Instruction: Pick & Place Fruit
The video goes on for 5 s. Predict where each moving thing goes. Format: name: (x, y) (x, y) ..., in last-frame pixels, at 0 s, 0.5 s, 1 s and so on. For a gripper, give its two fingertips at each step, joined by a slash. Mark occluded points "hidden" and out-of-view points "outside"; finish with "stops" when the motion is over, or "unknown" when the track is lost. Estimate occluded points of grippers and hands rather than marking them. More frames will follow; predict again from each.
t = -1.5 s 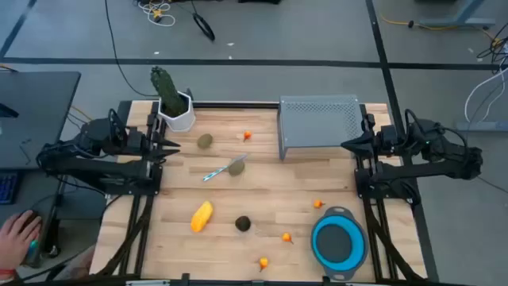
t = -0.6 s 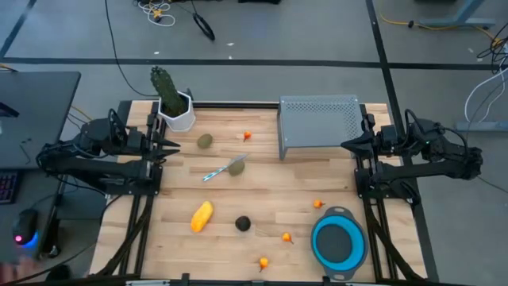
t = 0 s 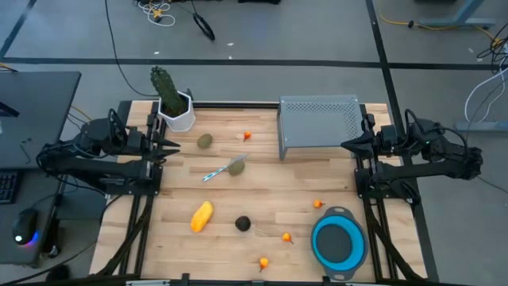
robot's left gripper: (182, 146)/(181, 150) (182, 146)/(181, 150) (182, 146)/(181, 150) (182, 146)/(181, 150) (182, 146)/(181, 150) (182, 145)/(181, 149) (195, 154)/(194, 158) (198, 165)/(197, 168) (204, 161)/(204, 163) (208, 156)/(208, 159) (202, 149)/(203, 151)
robot's right gripper: (340, 145)/(339, 145) (340, 145)/(339, 145) (340, 145)/(339, 145) (340, 145)/(339, 145) (339, 145)/(339, 145) (339, 145)/(339, 145) (340, 145)/(339, 145) (340, 137)/(340, 137) (342, 130)/(342, 129) (299, 155)/(299, 155) (288, 162)/(288, 162)

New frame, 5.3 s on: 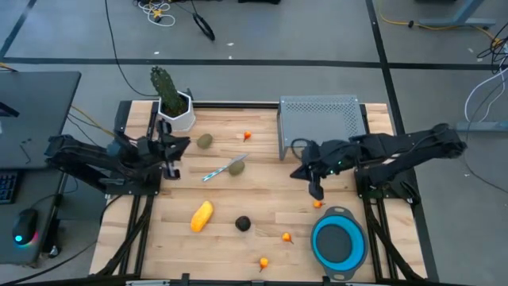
robot's left gripper: (191, 138)/(191, 141) (201, 131)/(202, 134) (212, 135)/(213, 138) (216, 140)/(216, 143) (218, 143)/(218, 146) stops
robot's right gripper: (291, 177)/(291, 176) (319, 192)/(319, 191) (330, 201)/(330, 200) (333, 213)/(336, 207) (336, 216)/(340, 208) (332, 210)/(336, 203) (329, 211)/(333, 204) (320, 221)/(321, 211) (321, 223)/(321, 210) (321, 221)/(320, 211) (322, 220)/(322, 218)

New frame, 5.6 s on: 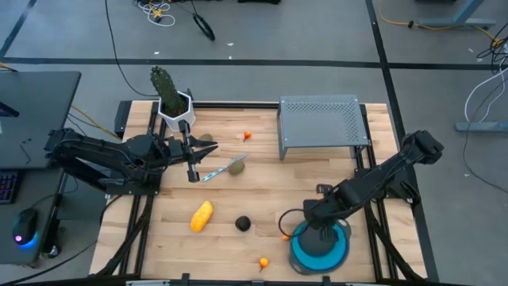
blue and gray collapsible bowl: (320, 245) (307, 216) (299, 157) (301, 127) (307, 117) (309, 116) (321, 116) (333, 115) (338, 115) stops
robot's right gripper: (318, 219)/(318, 217) (316, 192)/(316, 191) (320, 138)/(321, 138) (322, 117)/(323, 117) (328, 111)/(330, 111) (330, 110)/(331, 110) (340, 105)/(341, 105) (356, 109)/(358, 109) (362, 112)/(364, 112) (360, 109)/(364, 109) (356, 107)/(364, 106)

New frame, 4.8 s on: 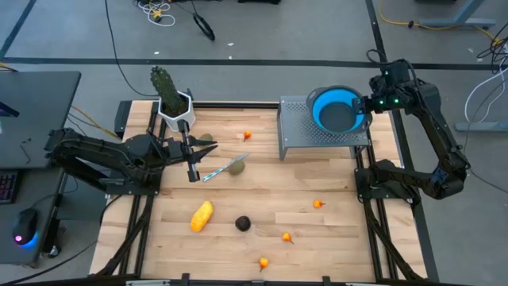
robot's right gripper: (357, 107)/(363, 107) (358, 101)/(368, 100) (346, 105)/(353, 102) (333, 128)/(337, 122) (317, 166)/(319, 158) (312, 203)/(313, 193) (317, 216)/(318, 205) (317, 210)/(320, 199) (319, 208)/(321, 195) (316, 210)/(319, 198) (317, 209)/(319, 201)

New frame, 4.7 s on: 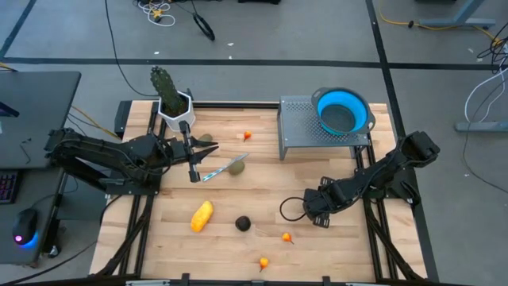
robot's right gripper: (316, 210)/(319, 199) (319, 210)/(320, 204) (317, 197)/(318, 191) (314, 151)/(317, 144) (333, 117)/(338, 111) (333, 111)/(342, 103) (304, 137)/(309, 128) (292, 188)/(293, 178) (287, 225)/(286, 214) (285, 236)/(283, 224) (283, 240)/(282, 228)

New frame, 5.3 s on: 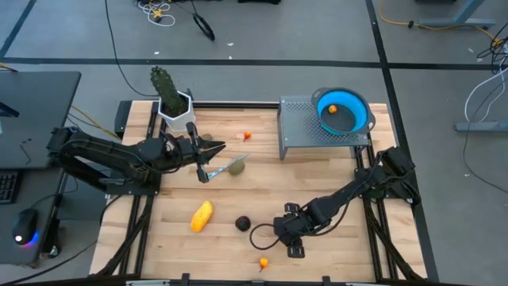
small orange fruit: hidden hidden hidden hidden hidden hidden (307, 158) hidden hidden hidden (325, 115)
robot's left gripper: (225, 143)/(226, 145) (231, 150)/(232, 153) (236, 155)/(237, 157) (236, 156)/(236, 158) (236, 155)/(236, 157) (236, 155)/(236, 157) (236, 154)/(236, 156) (236, 154)/(236, 156) (236, 154)/(236, 156) (235, 152)/(236, 155) (234, 150)/(235, 152)
robot's right gripper: (285, 242)/(284, 231) (285, 243)/(284, 229) (289, 241)/(289, 227) (285, 241)/(286, 227) (287, 235)/(287, 225) (289, 235)/(289, 227) (298, 180)/(301, 172) (326, 119)/(333, 113) (335, 110)/(345, 104) (310, 125)/(319, 117) (281, 176)/(283, 164)

